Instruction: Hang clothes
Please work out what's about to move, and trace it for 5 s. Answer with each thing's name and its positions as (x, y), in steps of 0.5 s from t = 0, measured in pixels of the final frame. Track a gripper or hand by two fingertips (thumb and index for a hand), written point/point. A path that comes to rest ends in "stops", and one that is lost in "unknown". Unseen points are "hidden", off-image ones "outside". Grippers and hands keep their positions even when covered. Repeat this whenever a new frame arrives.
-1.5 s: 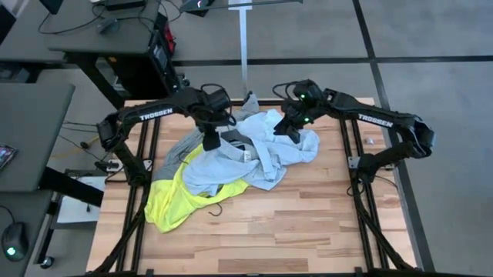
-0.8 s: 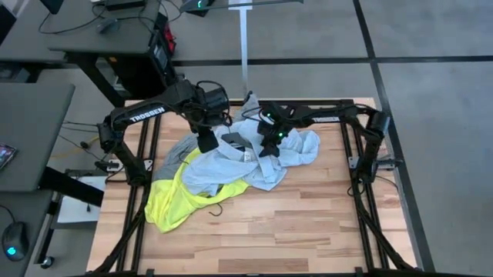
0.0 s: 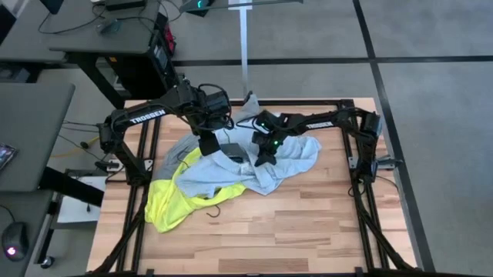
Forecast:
light blue shirt on hanger: (250, 157) (249, 135) (248, 113) (245, 93) (240, 75) (237, 56) (246, 55) stops
hand on the right: outside outside outside outside (284, 249)/(297, 242) (294, 228)/(307, 221) (299, 221)/(312, 214) (318, 231)/(333, 222) outside outside outside
robot's left gripper: (208, 138)/(210, 144) (212, 122)/(214, 128) (206, 77)/(210, 83) (206, 70)/(209, 77) (206, 66)/(210, 72) (206, 66)/(210, 72) (206, 67)/(210, 73) (206, 67)/(209, 73) (210, 77)/(213, 84) (206, 124)/(209, 129) (188, 165)/(193, 169)
robot's right gripper: (254, 165)/(254, 164) (259, 130)/(259, 129) (258, 70)/(258, 69) (245, 34)/(246, 33) (249, 15)/(250, 13) outside outside (271, 14)/(280, 3) (300, 34)/(311, 23) (291, 104)/(295, 92) (284, 139)/(284, 127)

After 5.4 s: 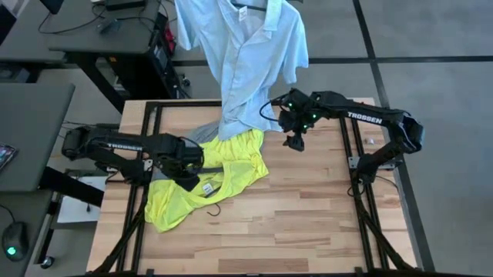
neon yellow shirt on hanger: (203, 182) (203, 182) (216, 178) (219, 173) (221, 160) (220, 153) (219, 154) (217, 152) (219, 150) (221, 129) (223, 95)
robot's left gripper: (177, 181)/(182, 184) (179, 186)/(184, 190) (197, 191)/(201, 193) (204, 178)/(205, 179) (204, 146)/(205, 148) (206, 134)/(207, 135) (205, 132)/(206, 133) (206, 130)/(207, 132) (209, 128)/(210, 130) (197, 112)/(202, 116) (180, 72)/(187, 77)
robot's right gripper: (283, 145)/(284, 133) (281, 144)/(282, 133) (280, 145)/(280, 134) (278, 137)/(279, 124) (275, 124)/(273, 111) (264, 129)/(260, 116) (264, 121)/(263, 118) (264, 126)/(262, 119) (262, 124)/(261, 121) (264, 107)/(264, 105) (260, 64)/(261, 62)

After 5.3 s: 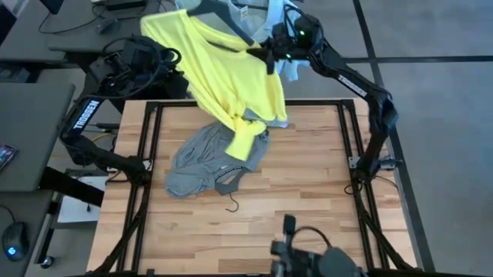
neon yellow shirt on hanger: (224, 75) (223, 57) (223, 46) (231, 46) stops
gray shirt on hanger: (219, 155) (219, 155) (219, 155) (219, 155) (219, 155) (219, 155) (219, 155) (222, 154) (225, 151) (229, 149) (229, 146)
hand on the right: outside outside (286, 232)/(301, 223) (316, 259)/(335, 251) outside outside outside outside outside outside outside
robot's left gripper: (176, 67)/(183, 72) (176, 67)/(183, 73) (176, 67)/(183, 73) (176, 74)/(182, 80) (198, 110)/(203, 115) (202, 157)/(207, 162) (214, 169)/(215, 175) (214, 176)/(216, 182) (214, 181)/(216, 186) (213, 179)/(215, 185) (203, 132)/(205, 140)
robot's right gripper: (247, 49)/(248, 48) (246, 17)/(246, 16) (253, 17)/(254, 16) (271, 50)/(275, 43) (266, 99)/(268, 91) (257, 157)/(256, 149) (248, 174)/(245, 165) (242, 177)/(239, 167) (245, 183)/(243, 177) (244, 174)/(243, 171) (237, 148)/(236, 146)

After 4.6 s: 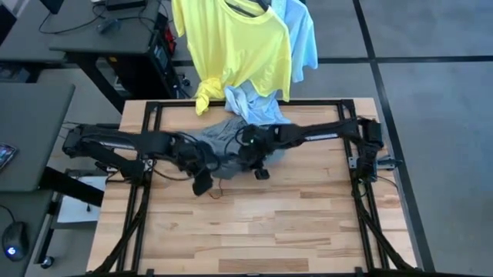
gray shirt on hanger: (230, 148) (229, 146) (228, 143) (227, 140) (228, 139) (229, 137) (231, 129) (232, 115) (234, 102) (234, 99) (232, 95)
robot's left gripper: (211, 173)/(213, 180) (200, 122)/(203, 130) (189, 110)/(192, 119) (181, 112)/(183, 122) (184, 119)/(185, 128) (191, 125)/(191, 126) (201, 103)/(201, 104) (217, 89)/(217, 89) (204, 74)/(204, 75) (202, 70)/(202, 70) (199, 60)/(200, 63)
robot's right gripper: (242, 169)/(241, 166) (238, 146)/(237, 145) (243, 147)/(241, 146) (244, 131)/(242, 130) (246, 132)/(244, 131) (249, 129)/(247, 128) (274, 71)/(267, 70) (298, 50)/(294, 43) (288, 80)/(287, 71) (275, 78)/(274, 70) (274, 71)/(274, 70)

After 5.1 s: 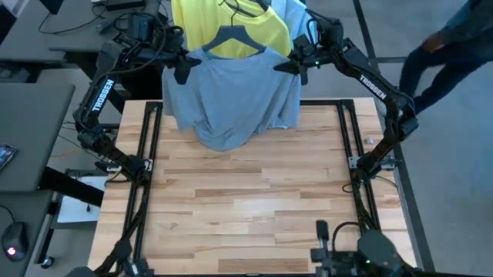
gray shirt on hanger: (232, 95) (233, 91) (233, 88) (234, 79) (238, 58) (237, 54) stops
hand on the right: outside outside outside (333, 268)/(346, 261) (330, 259)/(342, 251) (312, 244)/(324, 235) (306, 235)/(319, 227) (310, 239)/(324, 229) outside outside outside
robot's left gripper: (196, 57)/(198, 60) (189, 30)/(194, 35) (203, 52)/(205, 58) (199, 22)/(202, 29) (196, 9)/(199, 16) (197, 12)/(200, 19) (199, 17)/(201, 24) (198, 20)/(201, 27) (202, 47)/(204, 53) (222, 111)/(224, 117) (232, 132)/(235, 137)
robot's right gripper: (275, 65)/(275, 65) (279, 51)/(279, 51) (275, 63)/(274, 63) (277, 54)/(277, 54) (279, 32)/(279, 32) (264, 24)/(264, 24) (262, 26)/(262, 25) (269, 33)/(271, 29) (297, 72)/(302, 66) (286, 131)/(286, 124) (286, 138)/(289, 133)

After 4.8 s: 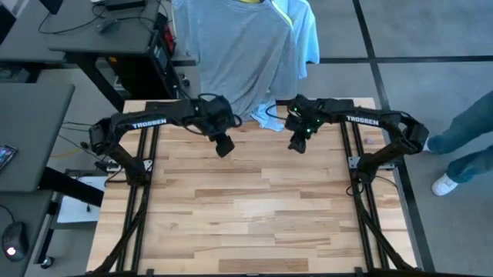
hand on the right: outside outside outside outside outside (327, 249)/(349, 223) (320, 243)/(340, 218) (307, 247)/(324, 221) (312, 245)/(328, 229) (327, 256)/(341, 246) (343, 272)/(356, 265)
robot's left gripper: (230, 141)/(232, 145) (227, 110)/(229, 114) (215, 83)/(219, 88) (210, 72)/(214, 76) (210, 73)/(213, 78) stops
robot's right gripper: (288, 148)/(290, 142) (293, 82)/(297, 75) (287, 110)/(291, 104) (299, 74)/(305, 67) (307, 81)/(313, 76) (286, 35)/(291, 29) (281, 27)/(287, 21) (271, 35)/(276, 28) (271, 25)/(272, 24) (279, 13)/(279, 12) (276, 26)/(277, 25)

